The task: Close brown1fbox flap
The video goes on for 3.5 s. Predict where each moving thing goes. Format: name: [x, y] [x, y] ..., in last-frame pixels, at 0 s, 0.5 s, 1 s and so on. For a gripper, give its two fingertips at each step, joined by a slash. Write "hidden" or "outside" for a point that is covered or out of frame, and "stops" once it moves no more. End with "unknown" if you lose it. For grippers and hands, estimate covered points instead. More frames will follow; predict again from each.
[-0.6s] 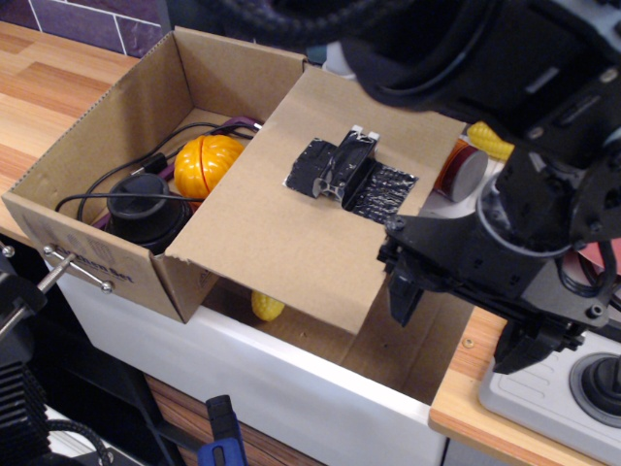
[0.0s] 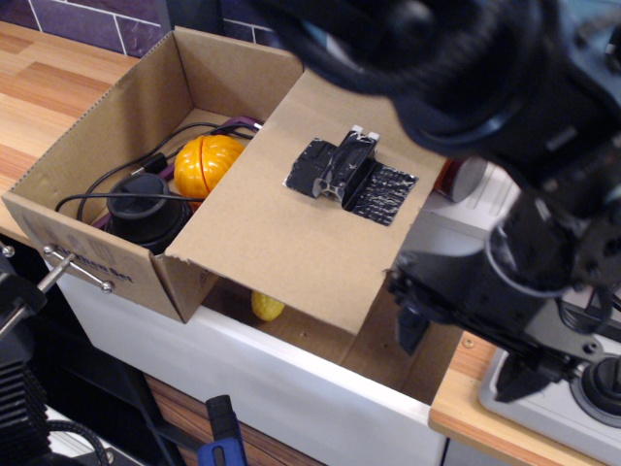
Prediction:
brown cardboard box flap: [316, 194] [316, 194] [316, 194] [313, 188] [309, 179] [262, 155] [216, 131] [180, 112]
black robot gripper: [408, 350]/[503, 399] [391, 355]/[481, 403] [375, 359]/[459, 407] [364, 344]/[444, 398] [356, 317]/[434, 381] [278, 246]/[339, 320] [201, 174]/[245, 259] [139, 116]/[169, 211]

